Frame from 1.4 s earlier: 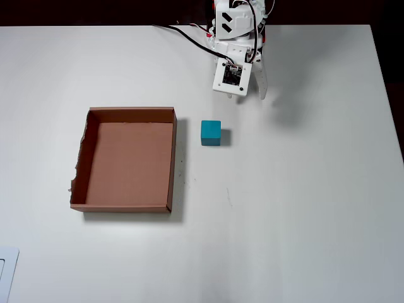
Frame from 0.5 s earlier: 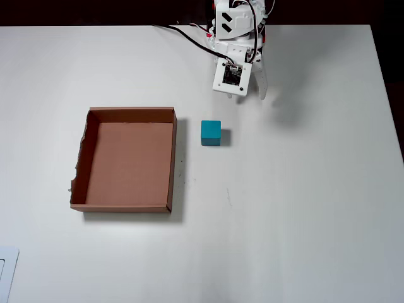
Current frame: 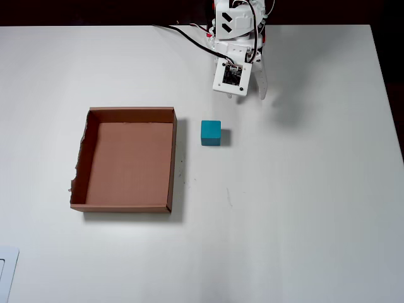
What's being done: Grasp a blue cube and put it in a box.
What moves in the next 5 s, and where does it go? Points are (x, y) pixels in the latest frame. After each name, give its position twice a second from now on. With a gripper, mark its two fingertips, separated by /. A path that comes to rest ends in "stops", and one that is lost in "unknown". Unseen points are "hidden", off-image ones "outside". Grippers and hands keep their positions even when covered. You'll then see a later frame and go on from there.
white robot gripper: (230, 98)/(263, 99) (231, 94)/(263, 95) (232, 91)/(264, 92) (228, 87)/(261, 89) (215, 85)/(251, 86) (199, 102)/(234, 104) (194, 123)/(226, 126) (197, 126)/(227, 129) (197, 131)/(226, 133) (201, 133)/(228, 135) (201, 134)/(221, 135)

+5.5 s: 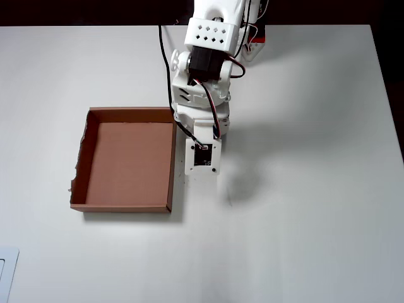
blue cube: (211, 133) (211, 133) (201, 134) (167, 130) (128, 133) (125, 145) (127, 151) (128, 155) stops
white robot gripper: (201, 134)/(221, 135) (201, 134)/(221, 135) (190, 132)/(214, 136) (155, 127)/(182, 137) (118, 127)/(141, 141) (117, 140)/(136, 154) (118, 147)/(138, 162) (119, 151)/(144, 170) (113, 145)/(143, 169) (113, 122)/(140, 142) (154, 104)/(181, 117)

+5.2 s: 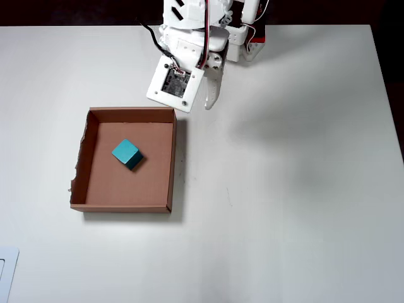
white robot gripper: (179, 100)/(207, 109) (194, 100)/(219, 106) (210, 100)/(231, 104) (223, 100)/(241, 102) (223, 99)/(244, 101) (222, 99)/(248, 101) (222, 99)/(252, 100) stops

